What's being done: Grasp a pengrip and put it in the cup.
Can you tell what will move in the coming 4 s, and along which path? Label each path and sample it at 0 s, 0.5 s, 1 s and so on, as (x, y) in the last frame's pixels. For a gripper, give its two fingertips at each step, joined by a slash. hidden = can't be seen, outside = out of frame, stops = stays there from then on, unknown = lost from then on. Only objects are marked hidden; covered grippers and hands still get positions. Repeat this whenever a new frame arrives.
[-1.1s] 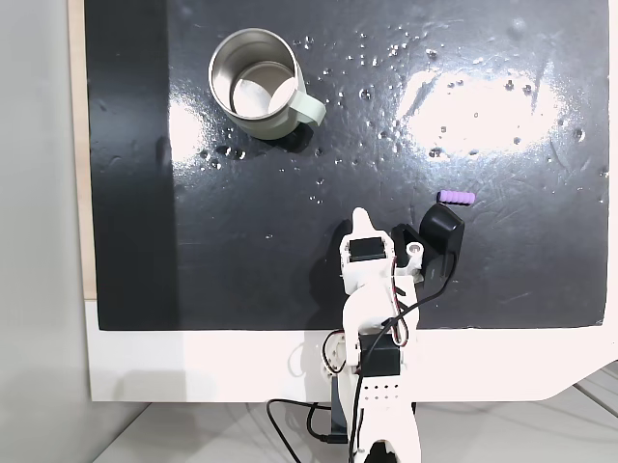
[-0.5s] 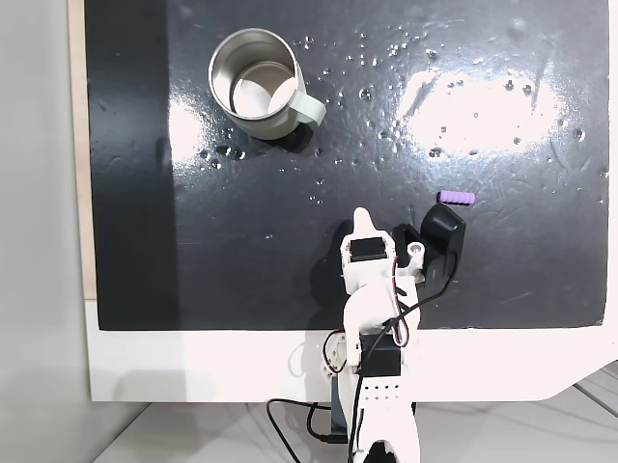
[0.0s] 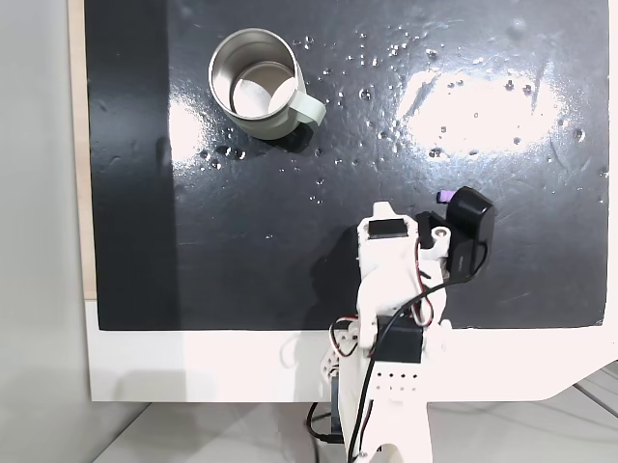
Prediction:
purple pen grip: (457, 198) hidden hidden (457, 198) (456, 200) (392, 168) (328, 136) (279, 84) (259, 72)
gripper: (388, 206)/(388, 206) (431, 198)/(432, 197) (449, 205)/(455, 178) (465, 210)/(470, 181) (461, 209)/(462, 199) (441, 189)/(441, 187) (337, 142)/(336, 141) (284, 74)/(283, 73) (259, 71)/(258, 69)

